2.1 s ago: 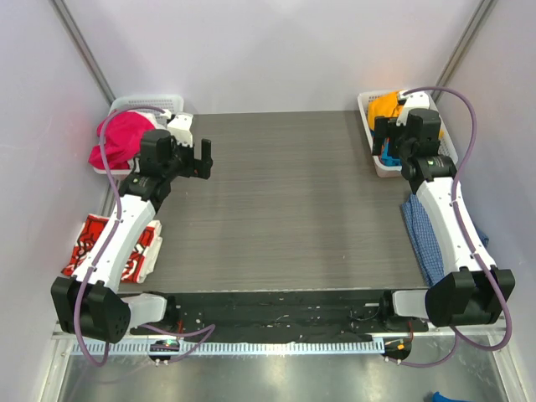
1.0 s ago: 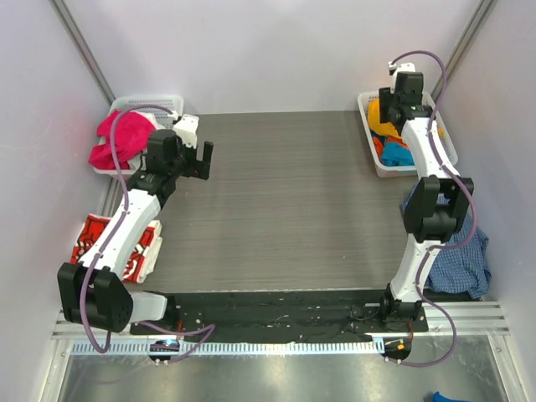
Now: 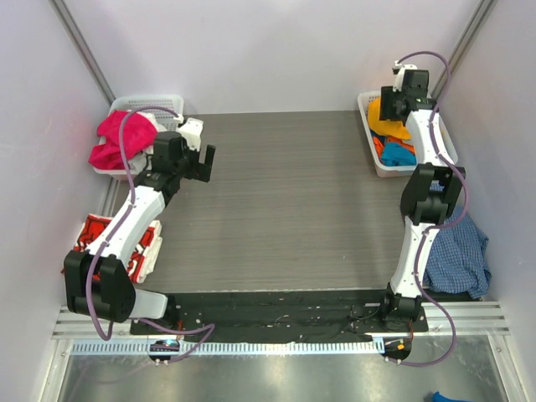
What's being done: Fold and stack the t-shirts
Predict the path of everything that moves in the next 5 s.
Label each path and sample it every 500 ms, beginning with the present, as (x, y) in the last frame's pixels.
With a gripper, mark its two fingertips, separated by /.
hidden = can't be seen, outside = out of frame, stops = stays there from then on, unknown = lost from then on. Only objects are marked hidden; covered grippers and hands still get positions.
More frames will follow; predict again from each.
orange t-shirt: (400, 118) (400, 117) (381, 100) (333, 129) (274, 202) (259, 220) (259, 220) (259, 220) (259, 220) (260, 219) (263, 217)
robot's left gripper: (181, 158)/(209, 166) (181, 160)/(209, 168) (180, 160)/(208, 168) (178, 162)/(206, 169) (168, 161)/(197, 168) (225, 206)/(242, 228) (240, 240)/(250, 265) (248, 241)/(258, 264) (257, 239)/(267, 261) (261, 242)/(266, 256) (255, 230)/(256, 230)
robot's right gripper: (382, 115)/(399, 114) (390, 118)/(390, 118) (397, 73)/(397, 73) (320, 85)/(320, 85) (280, 157)/(285, 152) (288, 207)/(297, 195) (315, 207)/(327, 195) (324, 216)/(335, 203) (325, 218)/(336, 206) (325, 219)/(337, 207) (323, 222)/(334, 210)

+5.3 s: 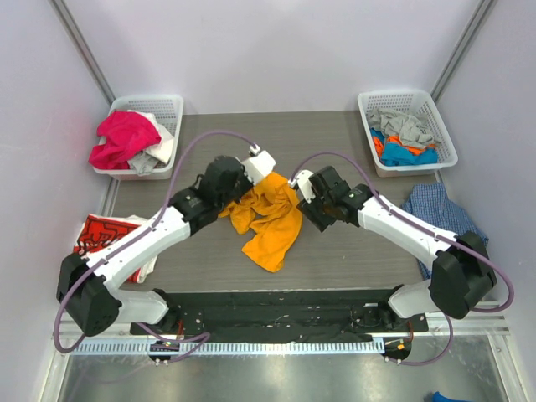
orange t-shirt: (264, 216) (260, 215) (259, 215) (257, 214) (257, 212) (262, 190) (278, 175) (280, 148) (280, 138) (280, 134) (282, 105)
robot's left gripper: (243, 176)/(243, 176) (225, 158)/(225, 158) (218, 156)/(219, 156) (219, 158)/(219, 158) (217, 159)/(218, 159) (203, 154)/(204, 155) (196, 127)/(197, 127) (181, 98)/(182, 98) (127, 78)/(128, 78) (145, 67)/(145, 67) (155, 28)/(156, 28)
robot's right gripper: (316, 223)/(326, 211) (262, 236)/(268, 223) (249, 257)/(254, 242) (242, 255)/(246, 243) (245, 249)/(245, 249) (307, 172)/(307, 172) (353, 123)/(353, 123) (392, 78)/(392, 78) (420, 77)/(420, 77) (424, 66)/(424, 66) (410, 36)/(410, 36)

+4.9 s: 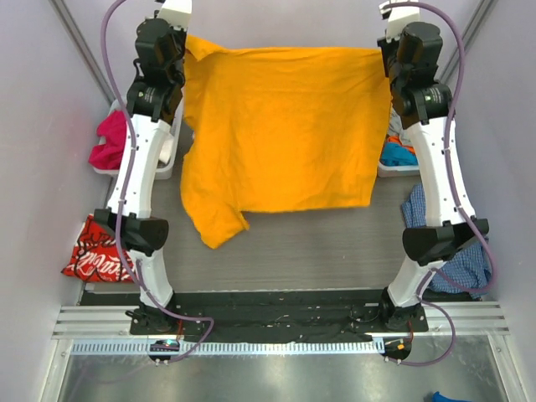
orange t-shirt: (281, 132) (284, 67) (279, 126) (277, 137) (275, 87) (278, 93) (283, 131) (287, 170) (289, 166) (287, 165) (285, 163)
robot's left gripper: (160, 30)/(160, 31) (110, 22)/(111, 22) (110, 61)/(111, 61) (150, 37)/(151, 37) (137, 18)/(138, 18) (179, 126)/(180, 126) (201, 180)/(201, 180) (199, 221)/(200, 221) (193, 109)/(193, 109) (130, 82)/(131, 82) (120, 65)/(120, 65)
robot's right gripper: (402, 47)/(402, 47) (443, 25)/(443, 25) (449, 62)/(449, 62) (402, 66)/(402, 66) (413, 28)/(413, 28) (383, 135)/(383, 135) (375, 179)/(375, 179) (374, 199)/(374, 199) (407, 88)/(407, 88) (447, 76)/(447, 76) (460, 67)/(460, 67)

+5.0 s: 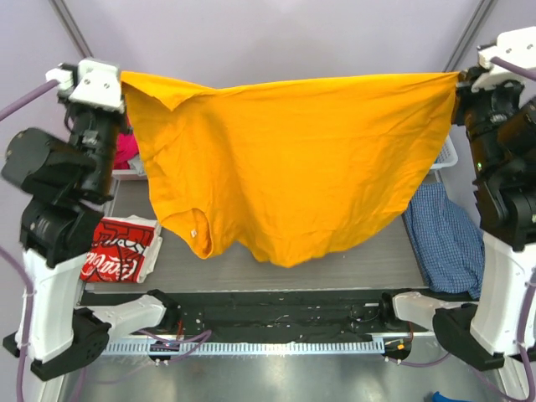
orange t-shirt: (285, 163) (286, 108) (280, 79) (273, 113) (277, 102) (274, 84) (271, 105) (276, 172) (276, 183) (276, 193) (278, 203)
robot's left gripper: (117, 69)/(118, 69) outside (114, 18)/(115, 18) (121, 48)/(122, 48) outside outside (135, 80)/(135, 80) (182, 180)/(183, 180) (190, 219)/(190, 219) (180, 235)/(180, 236) (180, 242)/(181, 248)
robot's right gripper: (463, 69)/(463, 69) (409, 32)/(409, 32) (432, 44)/(432, 44) (430, 69)/(430, 69) (427, 23)/(427, 23) (413, 12)/(413, 12) (405, 104)/(405, 104) (383, 184)/(383, 184) (384, 210)/(384, 210) (386, 218)/(386, 218) (386, 232)/(386, 232)

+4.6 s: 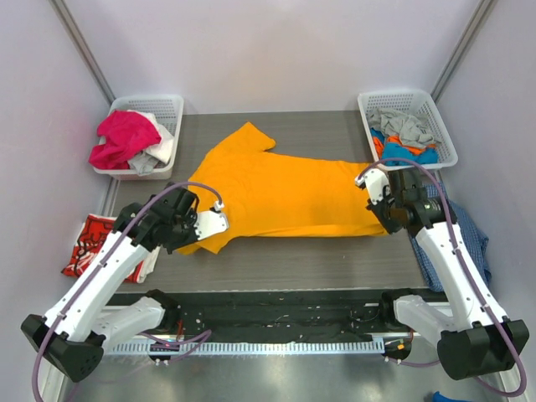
orange t-shirt: (276, 194) (279, 206) (281, 208) (281, 209) (281, 209) (281, 209) (281, 209) (281, 208) (281, 205) (281, 202) (279, 197)
robot's left gripper: (179, 238)/(179, 239) (180, 241)/(182, 250) (186, 229)/(190, 244) (211, 175)/(226, 199) (218, 134)/(238, 154) (223, 127)/(242, 144) (223, 122)/(241, 139) (225, 129)/(242, 146) (225, 125)/(241, 143) (213, 122)/(229, 140) (208, 119)/(224, 137)
robot's right gripper: (386, 222)/(386, 222) (385, 237)/(387, 235) (380, 254)/(394, 239) (366, 208)/(387, 195) (352, 171)/(371, 161) (348, 170)/(366, 160) (349, 169)/(366, 158) (349, 167)/(366, 156) (348, 164)/(365, 153) (345, 157)/(362, 146) (340, 150)/(357, 139)

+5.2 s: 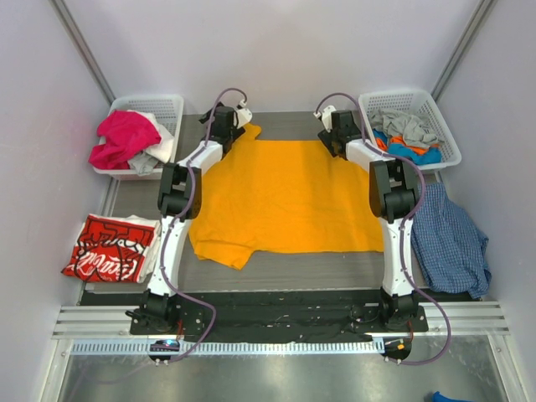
robot's left gripper: (205, 118)/(220, 135) (196, 116)/(212, 133) (194, 114)/(211, 130) (198, 103)/(217, 118) (199, 125)/(220, 145) (222, 201)/(236, 224) (227, 239)/(234, 261) (227, 247)/(233, 268) (232, 248)/(235, 263) (233, 257)/(233, 257) (231, 255)/(231, 255)
robot's right gripper: (338, 148)/(354, 137) (332, 144)/(348, 132) (333, 142)/(349, 130) (337, 144)/(355, 132) (339, 163)/(357, 149) (352, 221)/(368, 205) (359, 235)/(374, 220) (358, 236)/(374, 220) (358, 236)/(374, 221) (359, 237)/(375, 222) (367, 243)/(381, 228)

